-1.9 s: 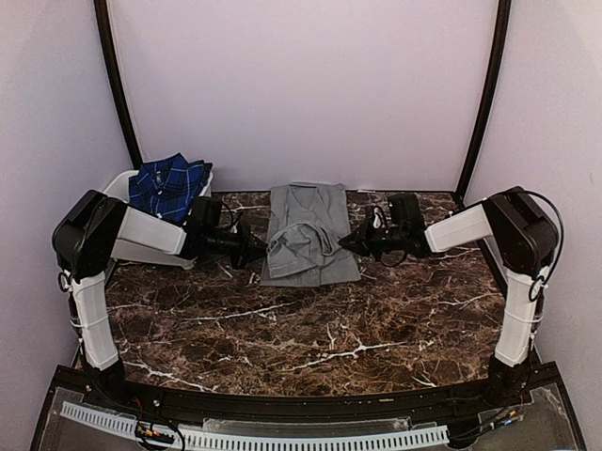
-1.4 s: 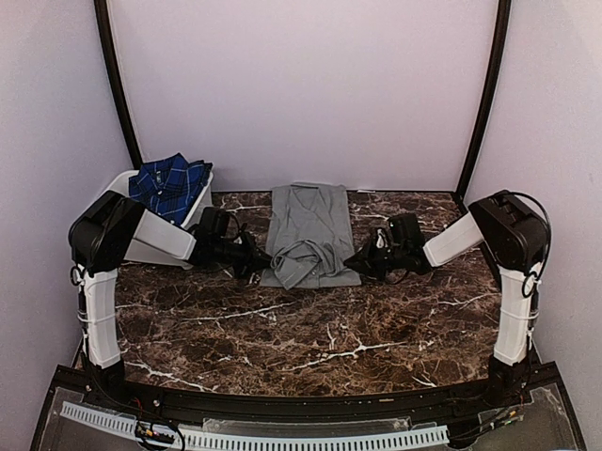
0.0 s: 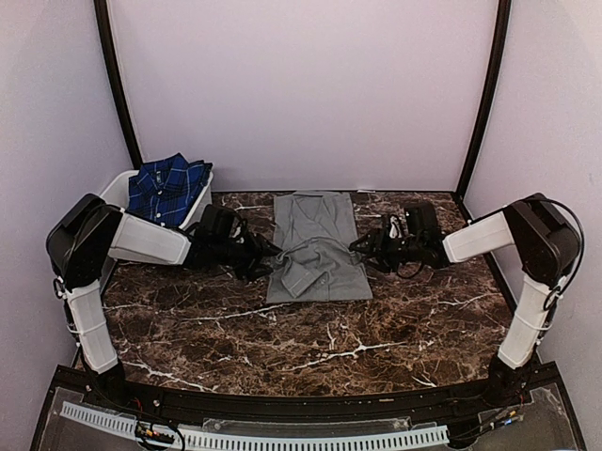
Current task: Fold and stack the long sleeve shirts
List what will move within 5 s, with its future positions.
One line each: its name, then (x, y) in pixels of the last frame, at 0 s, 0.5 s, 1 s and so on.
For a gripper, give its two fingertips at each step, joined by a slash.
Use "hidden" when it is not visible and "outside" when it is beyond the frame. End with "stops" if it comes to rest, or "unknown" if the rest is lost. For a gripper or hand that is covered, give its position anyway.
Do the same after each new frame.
robot's left gripper: (272, 270)/(283, 253) (271, 259)/(287, 237) (267, 253)/(284, 235) (250, 247)/(267, 232) (245, 248)/(263, 236) (273, 263)/(286, 256) (302, 258)/(310, 254) (306, 256)/(316, 251) (289, 250)/(298, 246) (288, 252)/(296, 249) (283, 245)/(295, 242)
robot's right gripper: (351, 247)/(362, 259) (357, 232)/(373, 242) (317, 262)/(332, 260) (295, 292)/(298, 291) (297, 260)/(302, 259) (318, 252)/(325, 251) (339, 244)/(347, 244) (354, 248)/(362, 248) (336, 234)/(346, 233) (321, 254)/(331, 252) (327, 260)/(337, 258)

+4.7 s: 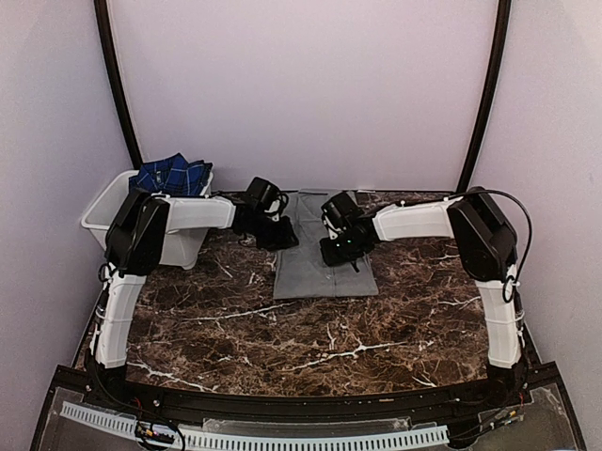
robot's left gripper: (289, 246)/(298, 243) (270, 252)/(282, 249) (267, 298)/(280, 296) (270, 305)/(282, 303) (274, 304)/(285, 302) (280, 305)/(281, 305) (274, 309)/(275, 309) (270, 313)/(271, 313) (264, 314)/(271, 312) stops
robot's right gripper: (325, 259)/(335, 257) (332, 258)/(343, 256) (355, 246)/(363, 245) (360, 249)/(368, 249) (363, 244)/(371, 244) (373, 262)/(382, 263) (379, 296)/(389, 296) (370, 307)/(380, 307) (371, 311)/(374, 311) stops

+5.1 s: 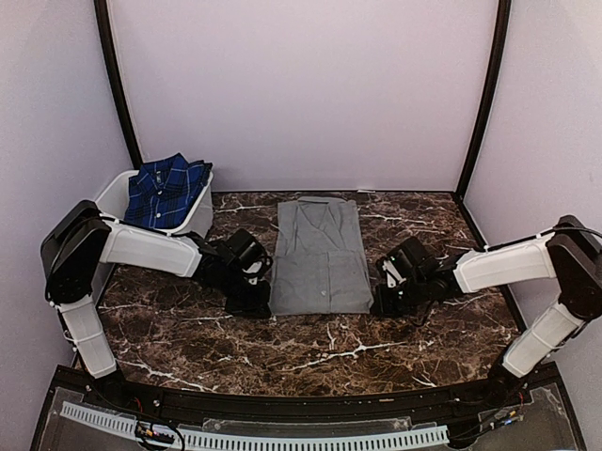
grey long sleeve shirt: (320, 258) (319, 268) (318, 279) (321, 267) (325, 250) (325, 291) (332, 296) (326, 287) (322, 279) (323, 275) (323, 271)
robot's left gripper: (267, 315)/(268, 315) (264, 317)/(264, 317) (256, 327)/(257, 327) (261, 254)/(261, 254) (288, 230)/(288, 230) (284, 262)/(284, 262) (274, 260)/(274, 260) (266, 259)/(266, 259) (268, 262)/(269, 262) (272, 260)/(272, 260) (249, 250)/(264, 249)
robot's right gripper: (371, 311)/(371, 311) (371, 312)/(371, 312) (379, 328)/(379, 328) (368, 243)/(368, 243) (365, 235)/(365, 235) (377, 272)/(377, 272) (384, 257)/(384, 257) (362, 239)/(362, 239) (356, 235)/(356, 235) (352, 241)/(354, 242) (349, 220)/(364, 222)

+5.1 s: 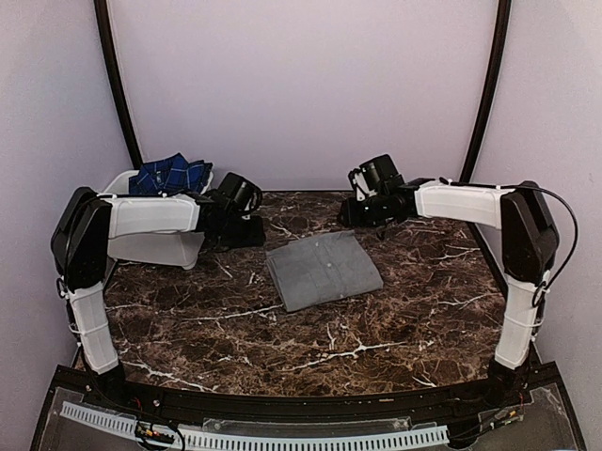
grey long sleeve shirt: (324, 270) (323, 268) (328, 274) (331, 293) (334, 293) (336, 292) stops
robot's left gripper: (250, 241)/(265, 240) (280, 245)/(295, 243) (301, 271)/(314, 271) (290, 301)/(302, 302) (289, 303)/(300, 303) (285, 301)/(297, 302) (296, 297)/(308, 297) (288, 323)/(299, 324) (287, 323)/(298, 324) (275, 283)/(288, 283) (280, 282)/(294, 281)
robot's right gripper: (338, 220)/(353, 220) (314, 247)/(330, 243) (317, 247)/(335, 245) (340, 277)/(359, 277) (352, 266)/(366, 269) (360, 257)/(373, 262) (336, 285)/(350, 288) (343, 294)/(356, 297) (370, 291)/(380, 296) (375, 283)/(386, 287) (373, 322)/(382, 324)

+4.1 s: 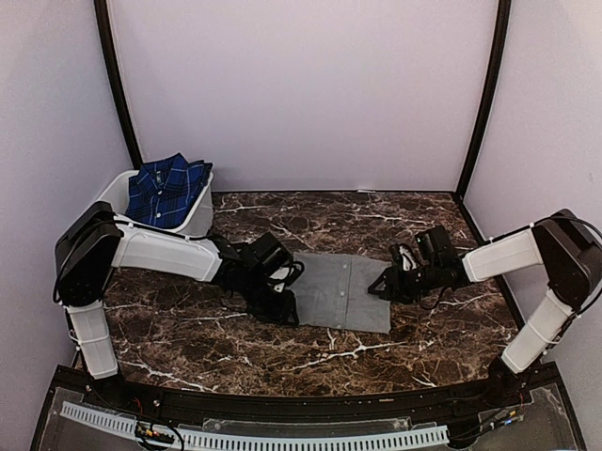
grey long sleeve shirt: (339, 292) (339, 292) (339, 292) (339, 292) (339, 292) (331, 293) (303, 292) (290, 286) (280, 277) (273, 260) (272, 251)
robot's left gripper: (286, 323)/(297, 324) (274, 277)/(287, 276) (280, 283)/(295, 282) (286, 293)/(301, 291) (291, 292)/(300, 290) (293, 290)/(294, 290) (260, 279)/(261, 279) (249, 273)/(250, 274) (252, 254)/(253, 254) (280, 223)/(281, 223) (295, 229)/(296, 229)
robot's right gripper: (370, 290)/(381, 295) (373, 285)/(383, 289) (374, 326)/(383, 328) (379, 313)/(388, 315) (382, 294)/(392, 296) (378, 293)/(389, 294) (357, 286)/(364, 287) (335, 297)/(337, 297) (316, 292)/(318, 292) (272, 276)/(274, 277) (260, 271)/(263, 273)

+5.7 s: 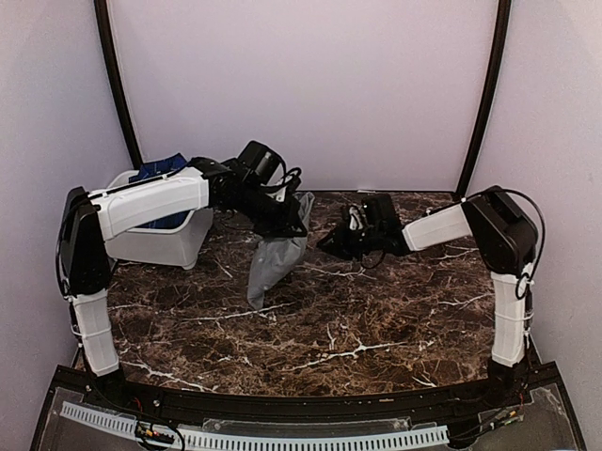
grey long sleeve shirt: (279, 250) (304, 281) (305, 281) (305, 281) (304, 281) (307, 281) (322, 285) (326, 289) stops
robot's left gripper: (305, 236)/(306, 235) (364, 274)/(387, 273) (273, 247)/(295, 243) (252, 262)/(273, 262) (253, 272)/(275, 273) (268, 277)/(270, 277) (276, 284)/(285, 285) (273, 272)/(281, 272) (277, 283)/(279, 283) (271, 281)/(279, 281) (254, 247)/(283, 245)
robot's right gripper: (319, 245)/(324, 248) (379, 229)/(394, 237) (361, 265)/(379, 270) (348, 278)/(365, 280) (344, 279)/(359, 280) (344, 278)/(345, 278) (363, 271)/(364, 271) (364, 270)/(378, 269) (356, 304)/(368, 303) (355, 295)/(368, 295) (303, 298)/(331, 293)

